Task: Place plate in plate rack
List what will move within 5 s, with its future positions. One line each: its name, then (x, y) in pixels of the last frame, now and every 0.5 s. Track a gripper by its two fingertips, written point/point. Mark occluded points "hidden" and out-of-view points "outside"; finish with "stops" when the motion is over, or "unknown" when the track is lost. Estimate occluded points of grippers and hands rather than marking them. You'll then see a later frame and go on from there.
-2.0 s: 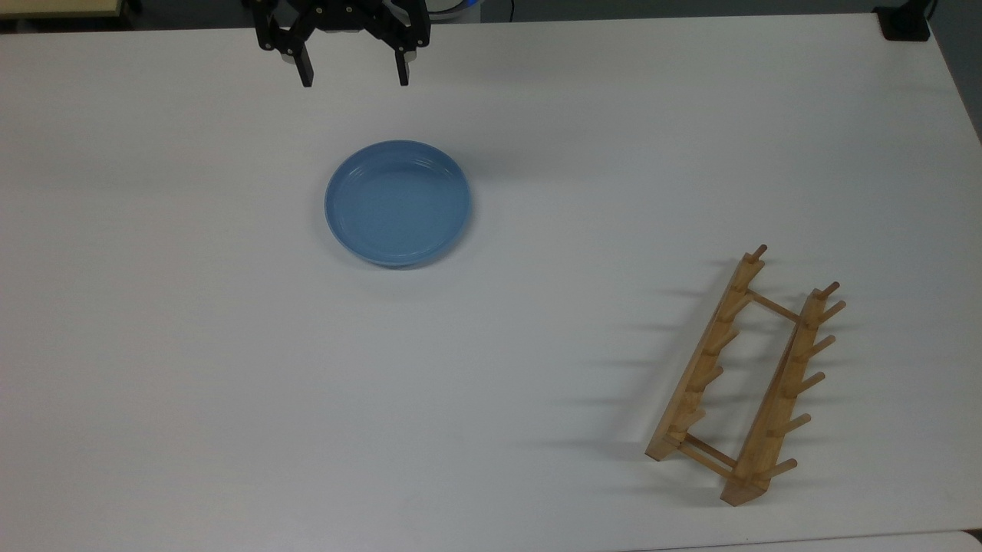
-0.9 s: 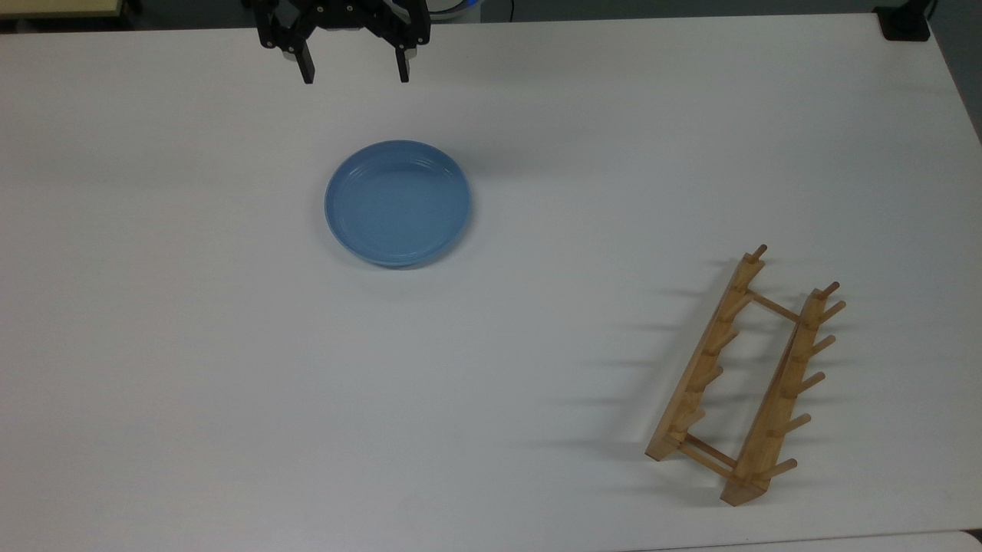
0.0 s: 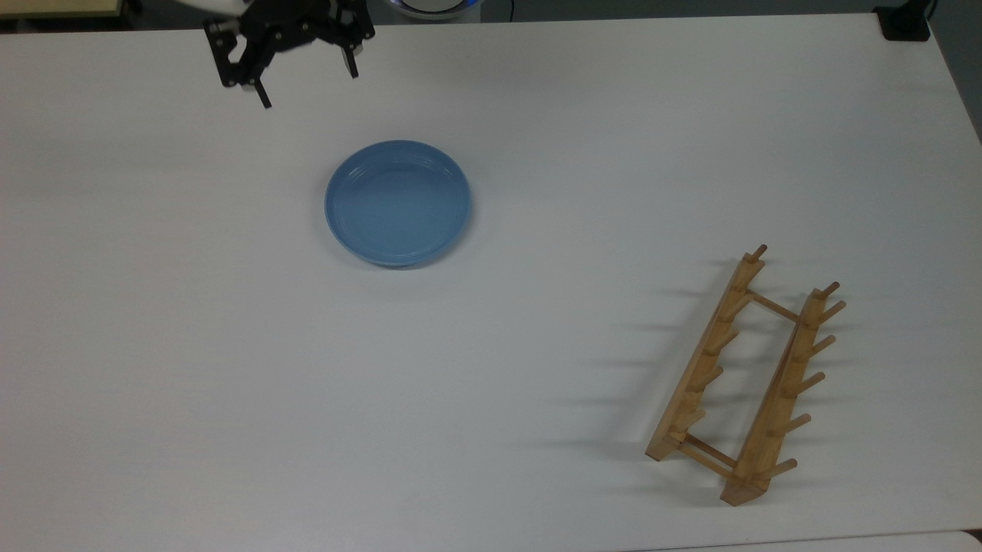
blue plate: (397, 204) (397, 204) (397, 204) (397, 204) (397, 204) (401, 209) (411, 224) (417, 240) (466, 250) (591, 251) (669, 292)
gripper: (270, 102)/(349, 76) (264, 144)/(336, 120) (283, 197)/(348, 179) (303, 222)/(357, 212) (315, 229)/(355, 224) (329, 231)/(342, 230) (333, 233)/(338, 232) (323, 238)/(328, 238) (366, 233)/(371, 233) (477, 218)/(483, 218) (575, 231)/(581, 232)

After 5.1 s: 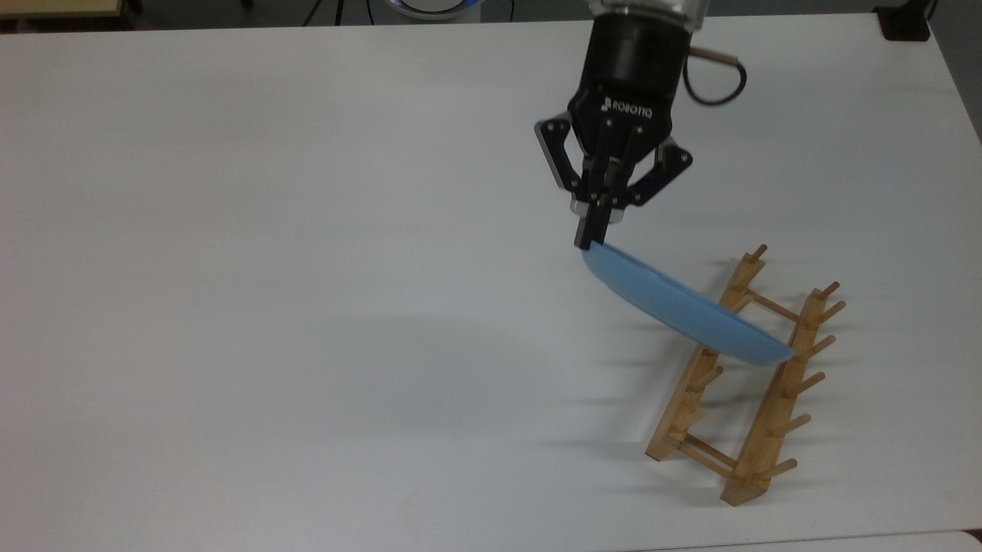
blue plate: (686, 305) (714, 337) (783, 321) (798, 330) (797, 338) (799, 350) (797, 357) (786, 366) (774, 375) stops
gripper: (582, 246)/(587, 248) (604, 289)/(610, 290) (688, 269)/(693, 270) (720, 283)/(724, 284) (718, 294)/(722, 295) (719, 306)/(723, 308) (727, 310)/(731, 312) (721, 319)/(732, 324) (705, 308)/(746, 325) (697, 276)/(770, 304) (684, 225)/(781, 248)

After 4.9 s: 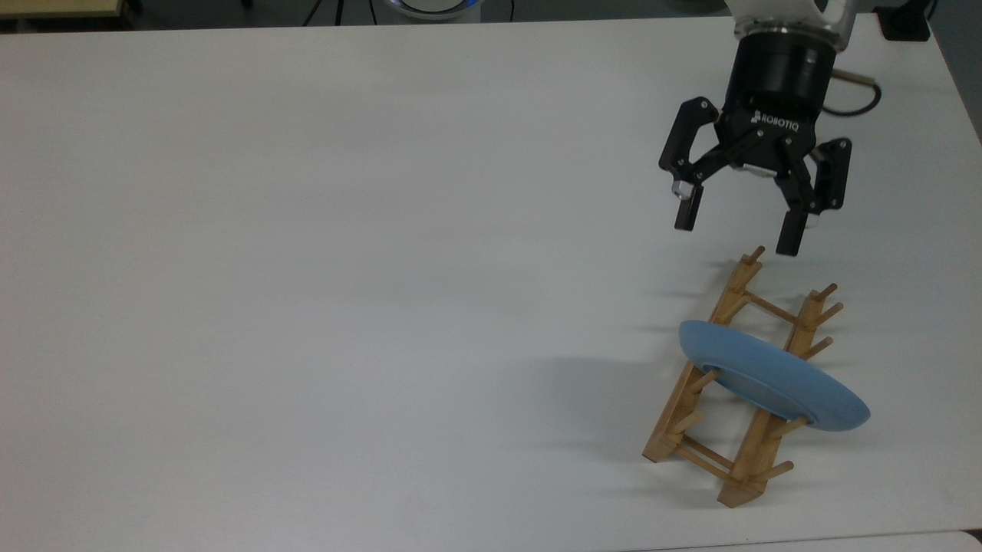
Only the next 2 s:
gripper: (686, 231)/(780, 256) (602, 153)/(702, 184) (507, 89)/(591, 124) outside (265, 11)/(354, 21)

